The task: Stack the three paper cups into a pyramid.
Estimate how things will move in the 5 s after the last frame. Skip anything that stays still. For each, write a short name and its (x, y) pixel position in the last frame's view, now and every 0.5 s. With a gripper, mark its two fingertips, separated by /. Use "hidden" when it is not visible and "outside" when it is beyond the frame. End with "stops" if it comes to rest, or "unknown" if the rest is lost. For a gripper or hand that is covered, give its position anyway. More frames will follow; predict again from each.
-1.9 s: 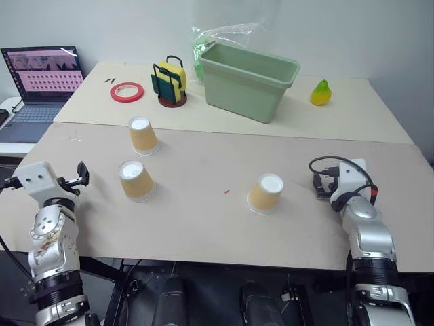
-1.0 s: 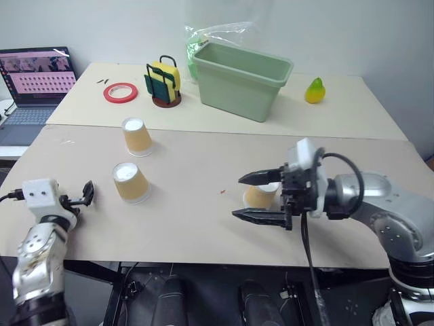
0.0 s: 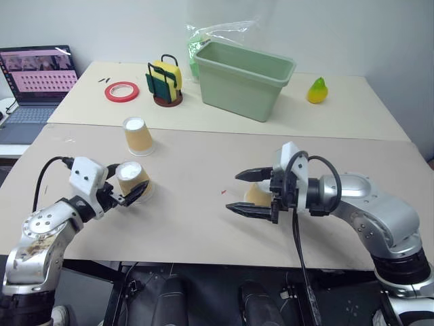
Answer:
brown paper cup: (134, 182) (148, 176) (184, 165) (212, 171) (218, 172) (220, 171) (221, 171) (221, 171) (221, 171) (234, 179) (236, 178)
brown paper cup: (138, 137) (142, 135) (144, 135) (140, 136) (141, 136) (144, 134) (147, 134) (151, 133) (153, 132) (192, 162) (205, 173)
left gripper: (149, 180)/(121, 164) (161, 172)/(137, 158) (197, 161)/(175, 146) (224, 165)/(205, 146) (170, 154)/(142, 148) (149, 141)/(118, 139) (159, 124)/(130, 120) (165, 124)/(139, 117) (164, 123)/(140, 119) (205, 158)/(185, 145) (218, 171)/(200, 155)
right gripper: (225, 206)/(235, 177) (229, 203)/(240, 175) (233, 199)/(245, 172) (235, 195)/(248, 168) (233, 194)/(246, 169) (231, 195)/(243, 170) (230, 193)/(244, 168) (232, 191)/(246, 165) (233, 190)/(247, 166) stops

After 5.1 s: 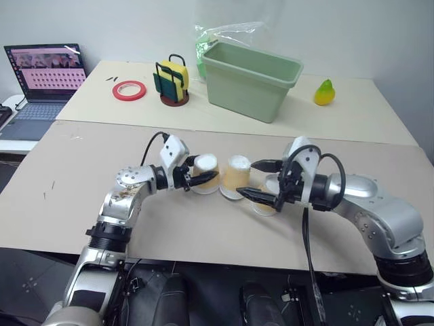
brown paper cup: (205, 174) (203, 183) (204, 183) (203, 184) (203, 184) (203, 184) (197, 185) (197, 184) (199, 184) stops
brown paper cup: (269, 196) (268, 194) (269, 194) (267, 194) (269, 193) (269, 187) (263, 116) (231, 115) (225, 137) (219, 159) (219, 159)
left gripper: (219, 173)/(201, 156) (217, 182)/(199, 164) (218, 187)/(203, 162) (197, 185)/(184, 157) (195, 181)/(181, 153) (197, 181)/(183, 153) (201, 180)/(187, 151) (201, 182)/(188, 152) (195, 185)/(182, 153) (189, 188)/(176, 154) (178, 184)/(161, 156)
right gripper: (235, 189)/(250, 165) (238, 187)/(253, 164) (243, 187)/(258, 164) (276, 193)/(290, 171) (261, 194)/(277, 175) (263, 186)/(279, 169) (258, 122)/(274, 91) (227, 121)/(240, 85) (221, 142)/(231, 109) (216, 162)/(222, 132) (240, 125)/(248, 100)

